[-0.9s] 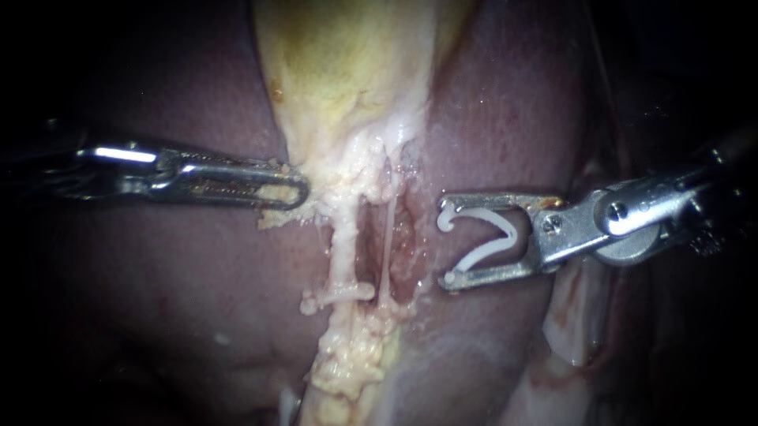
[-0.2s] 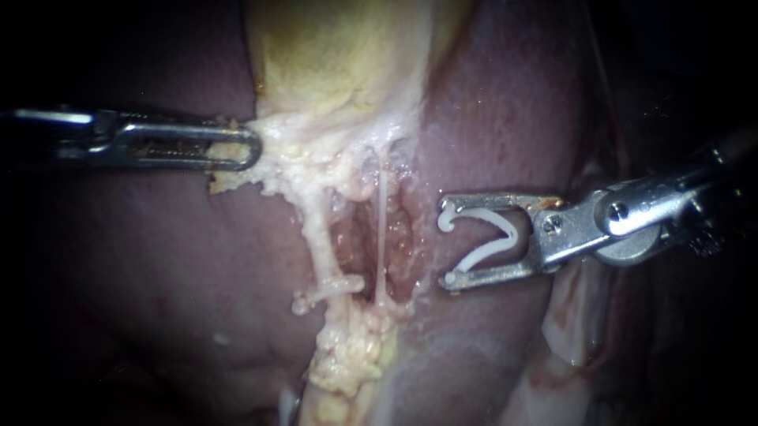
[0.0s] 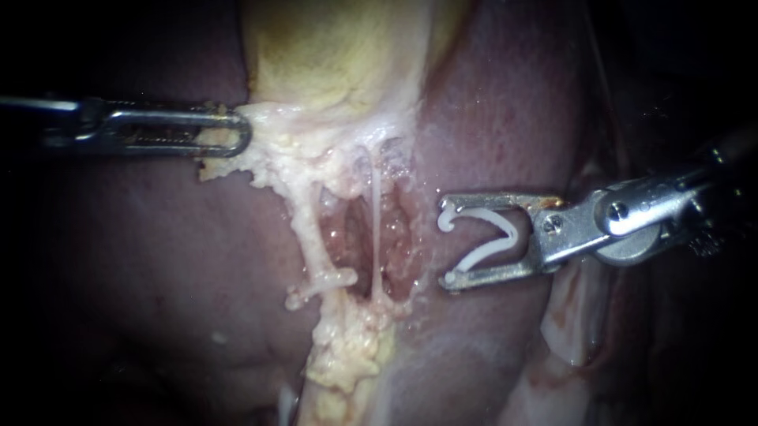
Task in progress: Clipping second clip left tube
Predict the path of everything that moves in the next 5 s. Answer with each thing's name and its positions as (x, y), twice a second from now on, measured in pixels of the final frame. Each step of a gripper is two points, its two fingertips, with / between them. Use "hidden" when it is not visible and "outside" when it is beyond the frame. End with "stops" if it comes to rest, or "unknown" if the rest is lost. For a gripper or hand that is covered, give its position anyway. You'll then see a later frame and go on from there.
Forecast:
white surgical clip: (477, 243) (473, 243) (428, 250) (390, 262) (372, 261) (344, 262) (312, 263) (295, 283) (300, 320) (304, 329) (296, 321)
translucent surgical clip: (321, 285) (315, 279) (315, 279) (314, 279) (314, 279) (308, 281) (304, 282) (303, 290) (304, 320) (303, 328) (298, 328)
left gripper: (251, 130)/(248, 137) (242, 118)/(238, 125) (240, 122)/(237, 129) (240, 124)/(236, 131) (239, 124)/(236, 131) (239, 124)/(236, 131) (239, 124)/(236, 131) (240, 124)/(237, 131) (238, 131)/(234, 138) stops
right gripper: (441, 201)/(442, 284) (435, 201)/(436, 284) (393, 211)/(387, 290) (357, 228)/(352, 300) (340, 230)/(338, 297) (318, 229)/(309, 297) (283, 234)/(277, 296) (260, 258)/(265, 319) (262, 295)/(271, 361) (264, 304)/(271, 371) (253, 314)/(256, 348)

